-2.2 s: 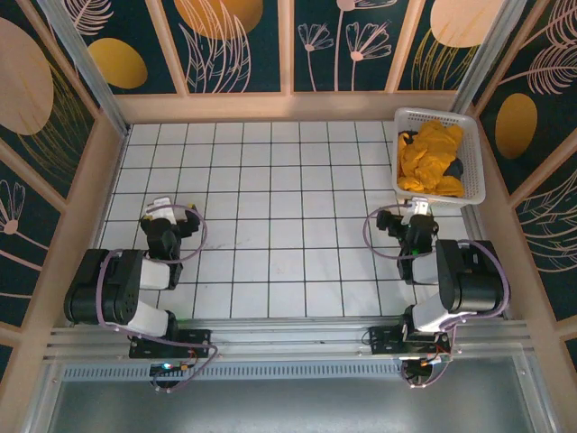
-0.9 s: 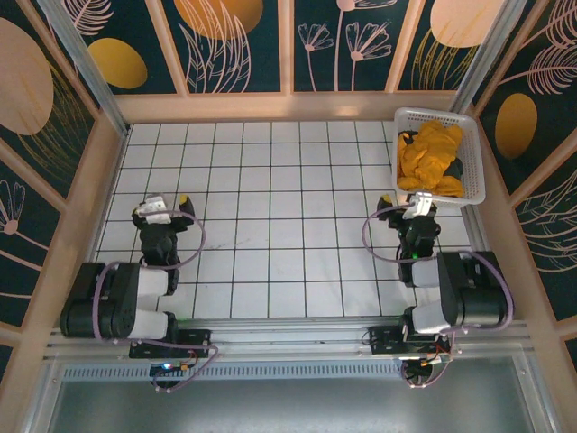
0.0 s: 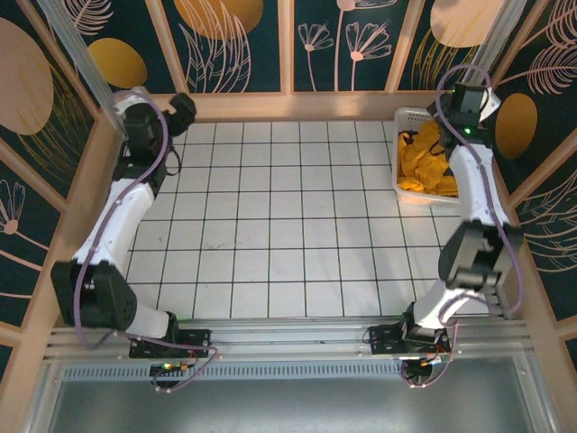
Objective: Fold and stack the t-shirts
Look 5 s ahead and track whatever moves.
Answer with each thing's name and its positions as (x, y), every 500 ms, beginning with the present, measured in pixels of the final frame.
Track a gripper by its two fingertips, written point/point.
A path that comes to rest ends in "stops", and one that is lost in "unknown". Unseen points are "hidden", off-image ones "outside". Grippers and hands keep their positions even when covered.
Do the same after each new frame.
orange t-shirt: (430, 160) (422, 140) (414, 120) (382, 119) (257, 195) (246, 198) (245, 198) (234, 196) (215, 194) (200, 192) (197, 194)
robot's left gripper: (156, 118)/(181, 98) (229, 136)/(242, 129) (231, 131)/(239, 128) (213, 128)/(222, 123) (180, 137)/(198, 126) (241, 196)/(256, 189) (282, 224)/(304, 230) (293, 219)/(294, 219) (180, 191)/(180, 190) (146, 201)/(146, 200) (140, 202)/(141, 201)
robot's right gripper: (445, 105)/(468, 130) (424, 162)/(432, 169) (441, 127)/(441, 128) (399, 36)/(400, 36) (256, 137)/(274, 138) (309, 194)/(324, 196) (337, 178)/(352, 184) (337, 180)/(351, 187) (311, 177)/(325, 183) (258, 168)/(273, 174) (252, 154)/(262, 163)

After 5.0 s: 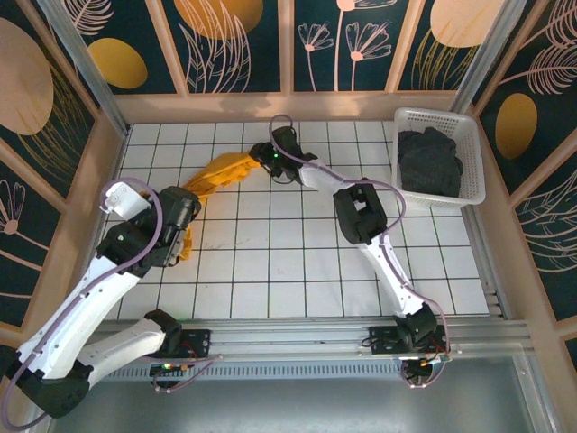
orange t-shirt: (197, 194) (197, 196) (254, 194) (262, 202) (267, 207) (266, 206) (261, 203) (253, 191) (250, 169) (262, 179) (272, 201)
robot's left gripper: (140, 202)/(141, 201) (137, 200)/(138, 200) (144, 182)/(144, 181) (173, 186)/(173, 185) (180, 189)/(181, 189) (181, 189)/(182, 189) (181, 189)/(182, 189) (169, 154)/(170, 154) (99, 136)/(100, 136) (145, 83)/(147, 81) (172, 158)/(192, 146)
robot's right gripper: (252, 154)/(261, 163) (272, 165)/(273, 165) (335, 141)/(335, 141) (336, 144)/(347, 149) (338, 211)/(356, 215) (331, 221)/(347, 224) (334, 216)/(334, 216) (343, 149)/(344, 149) (388, 127)/(389, 127) (370, 115)/(372, 116) (351, 154)/(365, 163)

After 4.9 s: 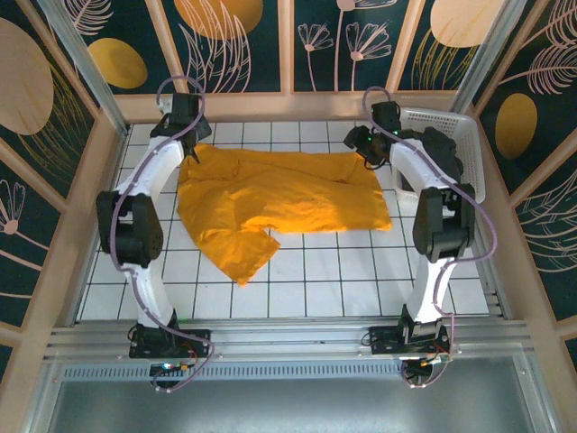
orange t-shirt: (272, 200) (272, 202) (272, 202) (270, 204) (260, 209) (250, 213) (250, 213) (252, 199) (255, 181) (258, 164) (254, 100)
robot's left gripper: (171, 137)/(195, 125) (184, 236)/(198, 225) (189, 241)/(201, 230) (195, 247)/(197, 245) (158, 227)/(158, 227) (157, 226)/(157, 226) (159, 226)/(159, 226) (157, 155)/(157, 155) (101, 81)/(101, 80) (122, 55)/(122, 54) (124, 40)/(124, 39)
robot's right gripper: (350, 142)/(363, 152) (341, 184)/(357, 192) (343, 183)/(359, 190) (344, 187)/(359, 194) (359, 213)/(374, 220) (342, 249)/(360, 253) (349, 258)/(355, 259) (359, 149)/(359, 149) (404, 96)/(405, 96) (391, 84)/(391, 84) (392, 57)/(392, 58)

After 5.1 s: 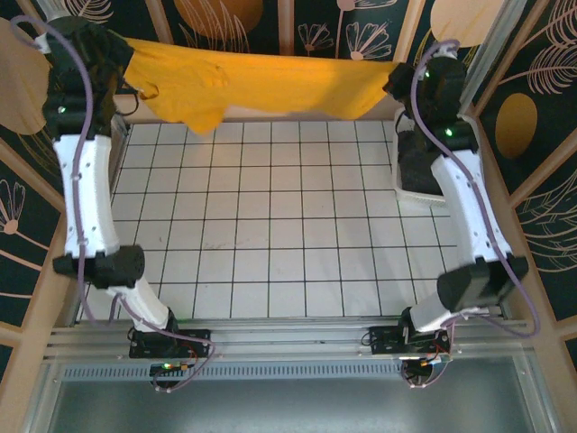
orange t-shirt: (252, 85) (265, 149) (273, 181) (273, 181) (268, 188) (262, 196) (262, 196) (263, 196) (266, 197) (269, 198) (270, 187)
robot's left gripper: (112, 42)/(112, 41) (150, 217)/(160, 202) (199, 230)/(211, 223) (259, 268)/(275, 269) (253, 269)/(253, 269) (196, 276)/(196, 276) (195, 270)/(196, 269) (197, 268)/(197, 267) (191, 264)/(191, 264) (197, 240)/(197, 240) (197, 189)/(197, 189)
robot's right gripper: (399, 69)/(399, 69) (384, 189)/(396, 199) (380, 208)/(396, 219) (378, 193)/(393, 204) (377, 193)/(391, 202) (375, 209)/(388, 217) (371, 232)/(382, 238) (375, 230)/(377, 231) (383, 230)/(384, 231) (381, 239)/(381, 239) (372, 208)/(373, 208)

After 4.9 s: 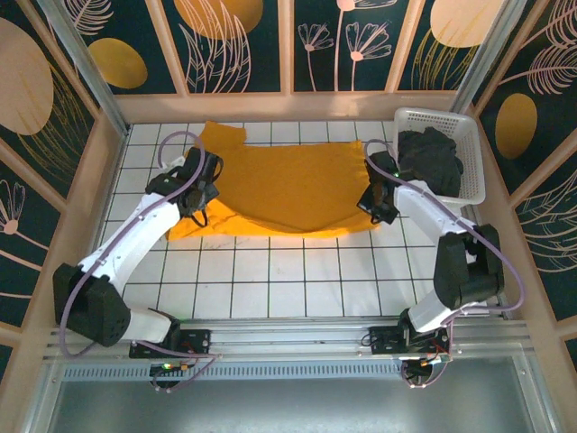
orange t-shirt: (270, 188) (270, 186) (270, 186) (270, 189) (270, 196) (270, 204) (270, 208) stops
robot's left gripper: (196, 194)/(197, 194) (197, 180)/(197, 180) (196, 181)/(197, 181) (182, 179)/(199, 173) (180, 215)/(185, 211) (173, 234)/(176, 231) (160, 242)/(168, 233) (192, 227)/(201, 216) (213, 240)/(221, 228) (220, 228)/(220, 227) (243, 201)/(243, 201)
robot's right gripper: (374, 212)/(374, 212) (370, 203)/(371, 203) (372, 200)/(372, 201) (366, 187)/(381, 197) (362, 211)/(369, 214) (363, 221)/(371, 224) (365, 238)/(376, 242) (373, 225)/(374, 225) (358, 206)/(365, 209) (354, 193)/(361, 196) (355, 189)/(362, 192)

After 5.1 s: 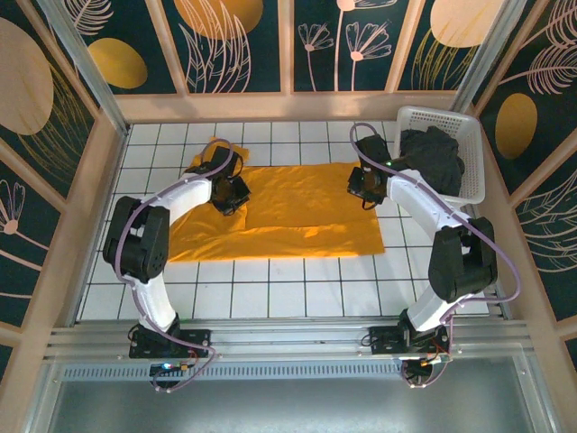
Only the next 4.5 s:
orange t-shirt: (270, 209) (270, 209) (268, 211) (263, 220) (258, 235) stops
robot's left gripper: (243, 202)/(243, 202) (232, 204)/(246, 197) (203, 224)/(208, 220) (192, 251)/(197, 247) (184, 220)/(193, 211) (191, 148)/(202, 141) (192, 158)/(205, 153) (200, 159)/(204, 157) (199, 161)/(200, 161) (202, 163)/(203, 163)
robot's right gripper: (355, 189)/(362, 192) (357, 199)/(365, 202) (360, 236)/(368, 239) (351, 256)/(360, 258) (340, 231)/(355, 237) (333, 156)/(347, 163) (339, 158)/(354, 165) (342, 165)/(356, 172) (349, 171)/(363, 178) (351, 179)/(361, 184)

